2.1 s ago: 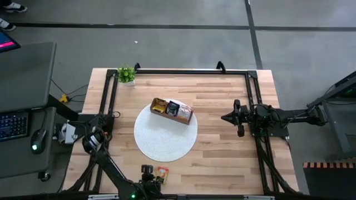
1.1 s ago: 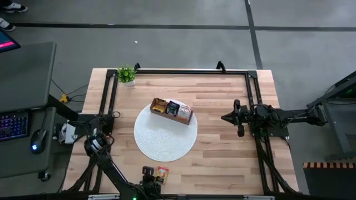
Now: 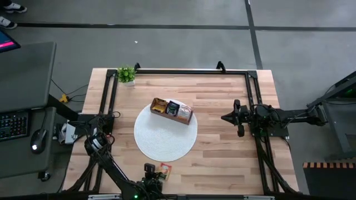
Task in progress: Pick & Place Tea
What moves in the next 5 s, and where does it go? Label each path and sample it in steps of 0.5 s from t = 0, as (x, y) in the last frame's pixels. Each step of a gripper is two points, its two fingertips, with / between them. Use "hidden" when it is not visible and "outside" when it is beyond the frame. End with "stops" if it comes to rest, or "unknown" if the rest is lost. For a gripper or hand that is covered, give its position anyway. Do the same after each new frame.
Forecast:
yellow-orange tea packet: (164, 172) (165, 170) (164, 169) (161, 162) (162, 142) (162, 122) (163, 107) hidden hidden hidden (162, 119)
robot's left gripper: (159, 173)/(159, 178) (162, 175)/(161, 177) (161, 176)/(161, 176) (158, 168)/(158, 168) (165, 159)/(165, 159) (181, 134)/(181, 134) (171, 108)/(171, 108) (155, 96)/(155, 96) (158, 99)/(158, 99) (159, 97)/(159, 97) (157, 106)/(157, 106)

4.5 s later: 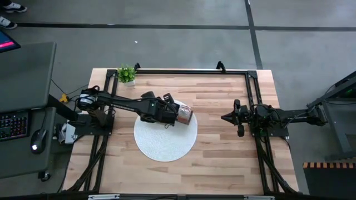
robot's left gripper: (159, 97)/(159, 97) (157, 106)/(157, 106) (141, 113)/(141, 113) (144, 122)/(144, 122) (148, 119)/(148, 119) (152, 121)/(152, 121) (153, 117)/(155, 122) (156, 116)/(159, 121) (160, 118)/(162, 124) (162, 120)/(162, 120) (162, 124)/(162, 124)

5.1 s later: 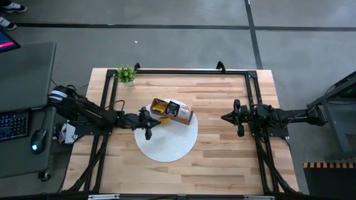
yellow-orange tea packet: (164, 121) (157, 109) stops
robot's left gripper: (162, 123)/(162, 123) (155, 110)/(155, 110) (156, 106)/(156, 106) (160, 107)/(160, 107) (159, 105)/(159, 105) (159, 100)/(160, 105) (159, 94)/(161, 99) (160, 97)/(161, 101) (158, 117)/(158, 117) (152, 112)/(152, 112) (143, 113)/(143, 113)

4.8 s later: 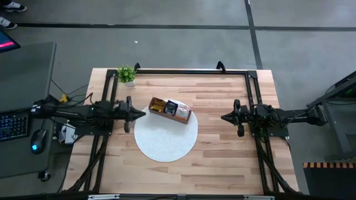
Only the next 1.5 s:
robot's left gripper: (146, 114)/(146, 114) (141, 116)/(141, 116) (141, 119)/(141, 119) (142, 119)/(142, 119)

